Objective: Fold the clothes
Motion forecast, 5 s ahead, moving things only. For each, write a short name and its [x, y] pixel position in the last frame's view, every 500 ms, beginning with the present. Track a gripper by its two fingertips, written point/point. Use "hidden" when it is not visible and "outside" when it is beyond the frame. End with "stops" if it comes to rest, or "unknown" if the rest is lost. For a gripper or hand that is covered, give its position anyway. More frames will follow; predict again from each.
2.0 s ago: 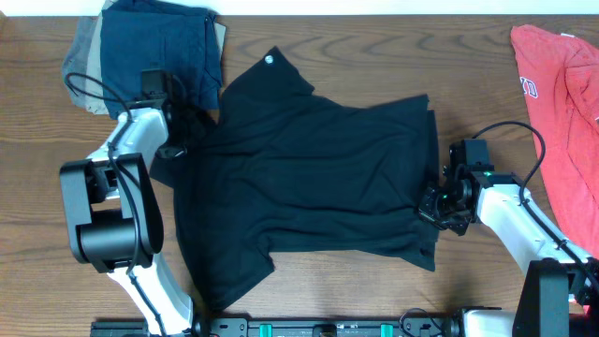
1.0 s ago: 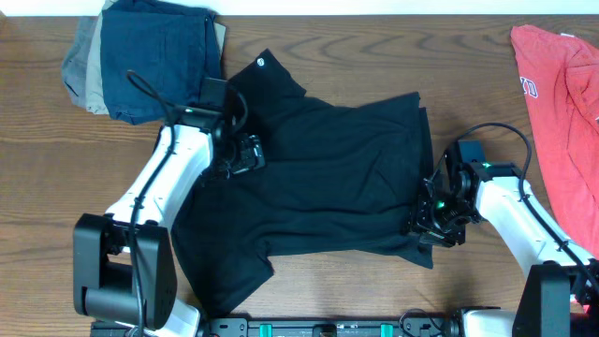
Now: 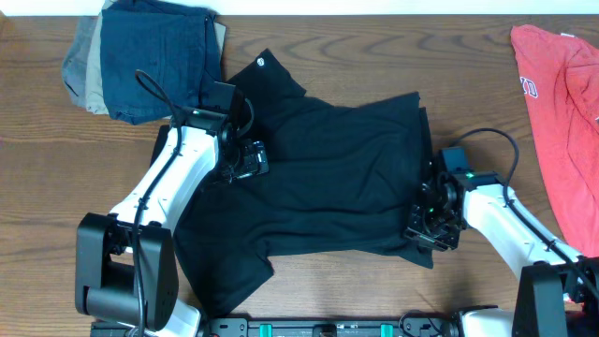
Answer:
robot's left gripper: [220, 178]/[259, 170] [220, 178]/[259, 170] [220, 177]/[260, 169] [220, 177]/[260, 169] [220, 177]/[260, 169] [220, 178]/[260, 169] [220, 180]/[260, 171] [221, 176]/[260, 167] [221, 176]/[260, 167] [259, 200]/[261, 200] [259, 233]/[260, 233]
robot's right gripper: [403, 236]/[419, 243] [405, 241]/[405, 241] [418, 264]/[418, 264] [411, 265]/[432, 272] [408, 243]/[441, 255] [402, 258]/[426, 269] [413, 261]/[413, 261] [418, 279]/[420, 280] [403, 283]/[422, 287] [426, 203]/[431, 205] [423, 208]/[423, 208]

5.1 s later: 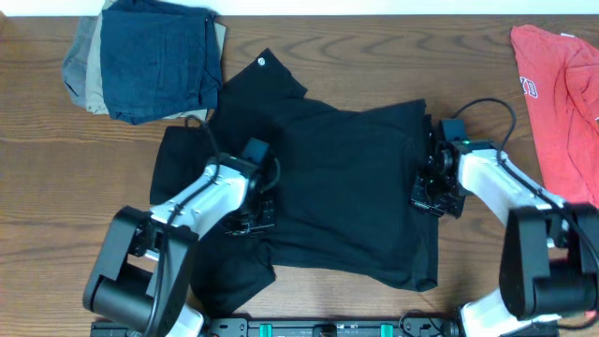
robot's left gripper: [256, 231]/[257, 231] [223, 227]/[224, 227] [233, 213]/[234, 213] [351, 212]/[352, 212] [366, 229]/[367, 230] [383, 271]/[383, 271] [396, 269]/[397, 269] [403, 249]/[404, 250] [409, 280]/[410, 280] [420, 288]/[421, 289] [320, 227]/[331, 229]
robot's right gripper: [422, 211]/[422, 211] [417, 200]/[417, 200] [446, 188]/[446, 188] [432, 183]/[435, 184] [431, 178]/[435, 180] [430, 176]/[435, 178] [428, 174]/[437, 177] [417, 165]/[426, 169] [416, 166]/[426, 170] [414, 162]/[429, 168] [420, 162]/[420, 162]

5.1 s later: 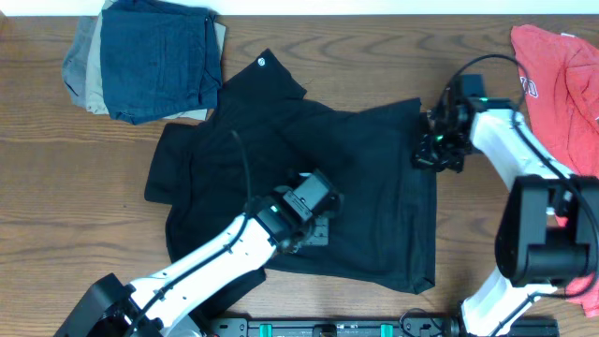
black t-shirt: [292, 186] [292, 188] [311, 188] [345, 183] stops
robot's left gripper: [305, 223]/[323, 225] [267, 223]/[311, 223] [266, 222]/[310, 221] [267, 221]/[311, 220] [240, 225]/[286, 223] [262, 195]/[279, 195] [244, 197]/[251, 196] [211, 195]/[218, 193] [176, 200]/[192, 194] [178, 253]/[218, 236] [209, 270]/[244, 256]
robot's right gripper: [415, 165]/[415, 165] [412, 180]/[412, 180] [444, 178]/[444, 178] [490, 160]/[490, 161] [502, 126]/[510, 132] [440, 123]/[448, 126] [410, 166]/[418, 167] [410, 203]/[417, 205] [412, 207]/[416, 208] [412, 198]/[450, 207] [419, 196]/[468, 208]

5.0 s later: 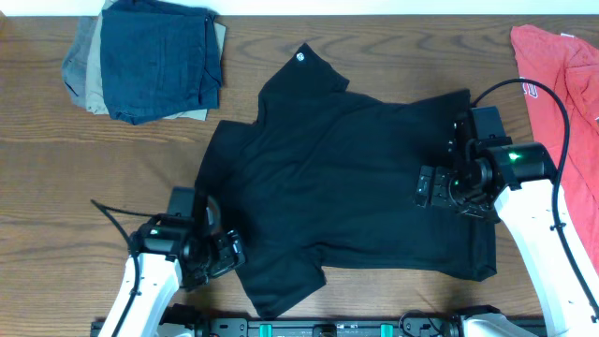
black t-shirt: [349, 182] [349, 182] [349, 182] [349, 182] [349, 182] [349, 182] [349, 182] [348, 182] [346, 181] [347, 165] [348, 155]
robot's left gripper: [209, 270]/[244, 256] [224, 276]/[260, 265] [238, 276]/[266, 267] [248, 275]/[261, 270] [250, 275]/[260, 271] [250, 275]/[260, 271] [250, 274]/[260, 271] [256, 273]/[257, 272] [260, 261]/[261, 261] [251, 213]/[252, 213] [257, 184]/[258, 183]
robot's right gripper: [419, 196]/[468, 208] [421, 194]/[471, 207] [436, 192]/[486, 210] [492, 203]/[533, 240] [483, 236]/[511, 280] [468, 252]/[488, 297] [483, 253]/[493, 281] [481, 263]/[483, 268] [484, 267]/[484, 267] [503, 250]/[503, 250] [510, 220]/[510, 220]

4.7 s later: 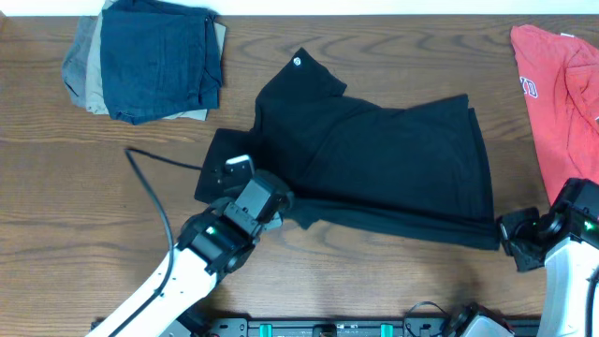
black t-shirt: [348, 159] [348, 152] [348, 148] [350, 148] [350, 148] [350, 148] [349, 146] [343, 142] stops
robot's left gripper: [255, 194]/[256, 194] [259, 178]/[260, 178] [255, 161]/[256, 160] [244, 156]/[253, 152] [243, 162]/[255, 159] [279, 193]/[291, 193] [270, 174]/[281, 173] [252, 159]/[265, 156] [249, 159]/[263, 156] stops
robot's right gripper: [505, 237]/[505, 237] [508, 206]/[508, 206] [507, 196]/[507, 196] [503, 186]/[508, 196] [493, 157]/[519, 191] [467, 185]/[487, 207] [459, 185]/[481, 207] [456, 183]/[482, 209] [455, 201]/[471, 219] [458, 197]/[472, 211] [466, 197]/[467, 197]

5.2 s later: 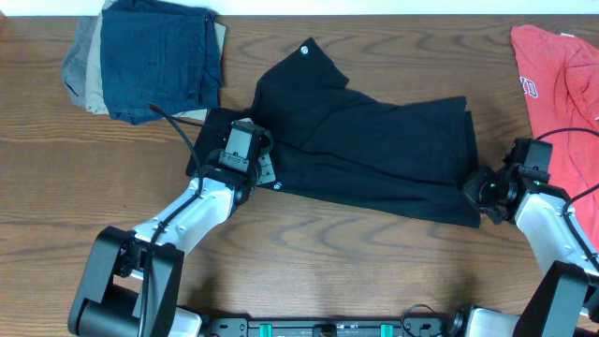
black t-shirt: [341, 141] [342, 140] [342, 141] [342, 142] [331, 145] [327, 149] [331, 154] [334, 154] [336, 154] [335, 156] [335, 166]
robot's left gripper: [248, 161]/[263, 158] [242, 159]/[269, 154] [241, 146]/[269, 142] [292, 180]/[295, 180] [264, 175]/[267, 174] [251, 183]/[254, 182] [257, 172]/[261, 172] [236, 153]/[239, 153] [212, 163]/[215, 162] [205, 181]/[206, 181] [213, 221]/[214, 220]
robot's right gripper: [468, 190]/[468, 190] [479, 169]/[486, 176] [452, 156]/[480, 184] [424, 181]/[424, 181] [417, 190]/[417, 190] [419, 204]/[419, 204] [459, 204]/[459, 204] [413, 201]/[413, 201] [390, 211]/[390, 211] [393, 221]/[393, 221] [409, 223]/[409, 223]

